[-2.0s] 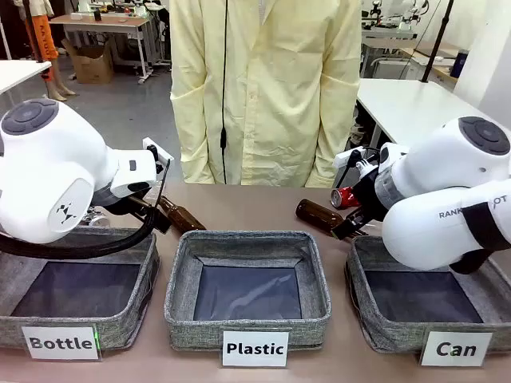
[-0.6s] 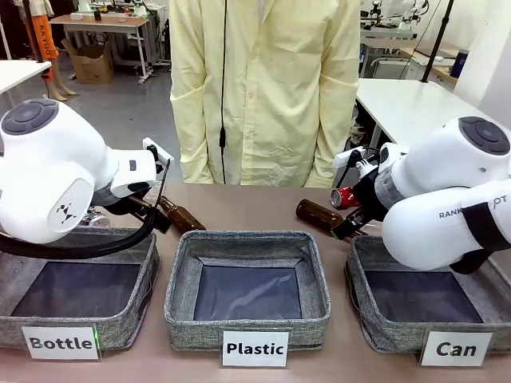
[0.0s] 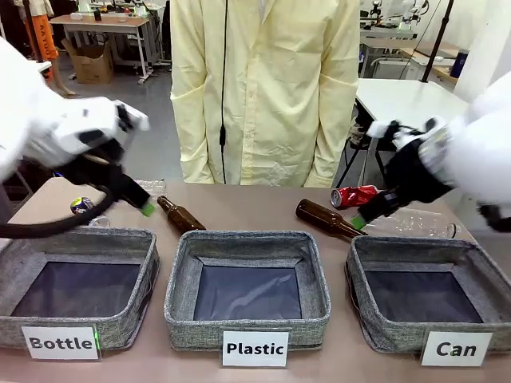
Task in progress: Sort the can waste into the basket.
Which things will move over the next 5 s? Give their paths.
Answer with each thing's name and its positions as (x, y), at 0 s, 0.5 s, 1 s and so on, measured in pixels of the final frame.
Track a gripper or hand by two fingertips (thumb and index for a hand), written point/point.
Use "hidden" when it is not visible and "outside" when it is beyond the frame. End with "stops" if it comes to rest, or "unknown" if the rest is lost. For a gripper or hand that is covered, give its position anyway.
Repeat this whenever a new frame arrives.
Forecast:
large clear plastic bottle: (410, 223) (410, 223) (410, 223) (410, 223) (410, 223) (410, 223) (410, 223) (410, 223) (407, 169) (322, 94) (257, 84)
hand on the right: outside outside outside outside outside outside (314, 148)/(309, 159) (386, 219)/(432, 216) (367, 162)/(420, 160) (330, 102)/(311, 108) (288, 93)/(242, 113)
robot's left gripper: (148, 214)/(122, 200) (27, 174)/(17, 179) outside outside outside outside outside outside (13, 144)/outside (54, 168)/(19, 180) (65, 178)/(26, 189)
robot's right gripper: (370, 205)/(341, 216) (469, 195)/(447, 180) outside outside outside stops

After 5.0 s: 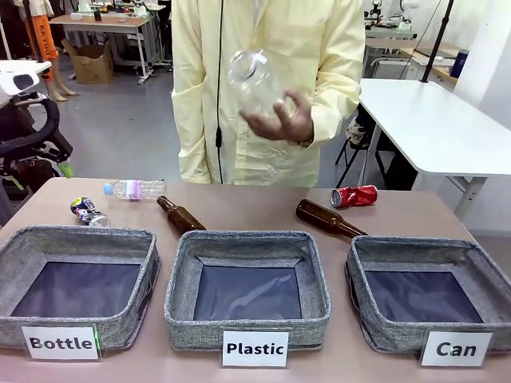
large clear plastic bottle: (257, 84) (228, 283) (243, 286) stops
brown glass bottle: (328, 219) (328, 219) (328, 219) (328, 219) (328, 219) (328, 219) (328, 220) (327, 220) (327, 222) (306, 172) (276, 102)
black and green Pepsi can: (89, 213) (89, 213) (89, 213) (89, 213) (89, 213) (89, 213) (89, 213) (87, 212) (67, 191) (25, 168) (8, 185)
hand on the right: (288, 93)/(242, 113) (252, 217)/(227, 255) (255, 198)/(257, 215) (286, 163)/(288, 174) (303, 185)/(309, 191) (302, 185)/(309, 192) (298, 190)/(309, 197) (302, 208)/(331, 215) (304, 219)/(343, 226) (303, 164)/(310, 176) (292, 100)/(259, 113)
robot's left gripper: (65, 178)/(26, 189) (65, 177)/(26, 187) (77, 184)/(38, 196) (86, 195)/(49, 208) (96, 203)/(62, 218) (101, 205)/(70, 219) (93, 208)/(73, 217) (91, 209)/(75, 215) (76, 191)/(60, 197) (37, 155)/(20, 159) (5, 205)/(5, 198)

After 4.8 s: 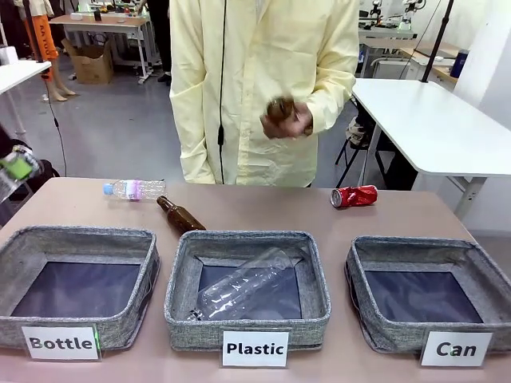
brown glass bottle: (281, 112) (267, 88) (243, 89) (170, 158) (70, 286) stops
black and green Pepsi can: (11, 173) (4, 203) (3, 221) (4, 226) hidden hidden hidden (21, 115) (174, 175) (354, 251) (369, 261)
hand on the left: outside (241, 84)/(241, 114) (239, 95)/(230, 115) (186, 160)/(158, 172) (88, 271)/(48, 291) (107, 207)/(78, 221) outside outside outside outside outside
hand on the right: (299, 106)/(263, 119) (283, 91)/(252, 103) (276, 120)/(263, 132) (290, 168)/(294, 177) (303, 185)/(309, 192) (299, 186)/(306, 193) (292, 187)/(298, 195) (290, 187)/(297, 195) outside outside outside
robot's left gripper: (21, 178)/(12, 178) outside outside outside outside outside outside outside (169, 177)/(175, 152) (363, 248)/(354, 221) (367, 257)/(360, 232)

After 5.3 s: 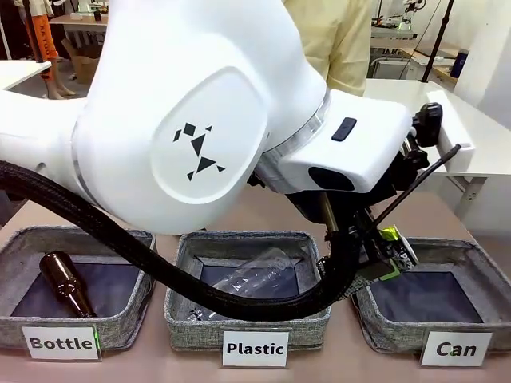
large clear plastic bottle: (243, 286) (243, 286) (243, 286) (243, 286) (243, 286) (243, 286) (243, 286) (243, 286) (252, 285) stops
small water bottle with blue cap: hidden hidden (146, 167) (229, 134) hidden hidden (257, 112) (222, 198) (204, 274) (203, 287) (204, 287)
black and green Pepsi can: (370, 263) (386, 256) (431, 235) (445, 244) (447, 274) (444, 297) stops
hand on the left: outside outside (158, 166)/(128, 162) (243, 119)/(224, 131) (256, 110)/(247, 125) (260, 110)/(265, 122) (251, 106)/(257, 121) (232, 169)/(212, 190) (233, 235)/(215, 256) outside outside
robot's left gripper: (373, 259)/(365, 233) (387, 253)/(381, 228) (434, 228)/(432, 211) (451, 240)/(448, 225) (452, 240)/(447, 216) (453, 231)/(446, 199) (372, 149)/(367, 123) (168, 139)/(179, 130) (63, 174)/(80, 188) (7, 187)/(29, 227) (7, 185)/(29, 225)

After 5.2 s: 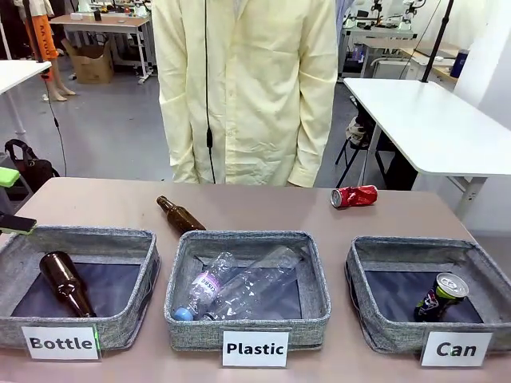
brown glass bottle: (182, 218) (182, 218) (182, 218) (182, 218) (182, 218) (211, 192) (231, 150) (240, 100) (174, 186) (106, 281) (103, 283)
hand on the left: outside outside outside outside (193, 203)/(176, 211) (219, 183)/(202, 198) (232, 146)/(223, 164) (232, 101)/(236, 117) (176, 175)/(170, 194) (118, 255)/(102, 278) (127, 230)/(118, 244)
hand on the right: outside outside (291, 188)/(297, 196) outside outside outside outside outside outside (301, 188)/(307, 196) outside
robot's right gripper: outside outside outside outside/(507, 171) (430, 149)/(412, 166) (405, 158)/(390, 181) (392, 162)/(385, 187) (366, 159)/(368, 182) (356, 177)/(360, 198) (350, 185)/(355, 205) (352, 189)/(354, 201)

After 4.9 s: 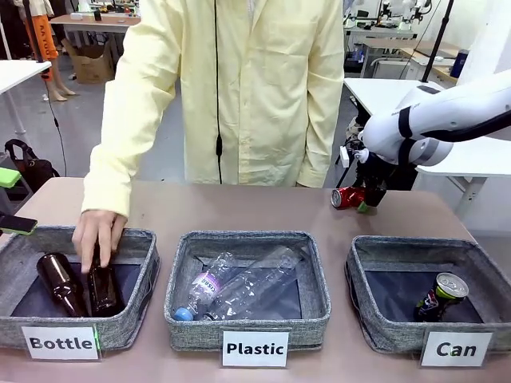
red soda can: (354, 196) (356, 198) (359, 194) (370, 185) (423, 205) (455, 241) (456, 261) (443, 279) (437, 288) stops
hand on the left: (114, 250)/(105, 266) (165, 171)/(157, 179) outside outside outside outside outside outside outside outside outside
robot's right gripper: (351, 188)/(354, 202) (352, 191)/(355, 202) (354, 193)/(356, 201) (362, 181)/(364, 190) (417, 198)/(420, 209) (446, 244)/(454, 257) (440, 239)/(460, 267) (439, 234)/(461, 266) (431, 226)/(450, 255) (422, 186)/(420, 188) (422, 176)/(412, 155)

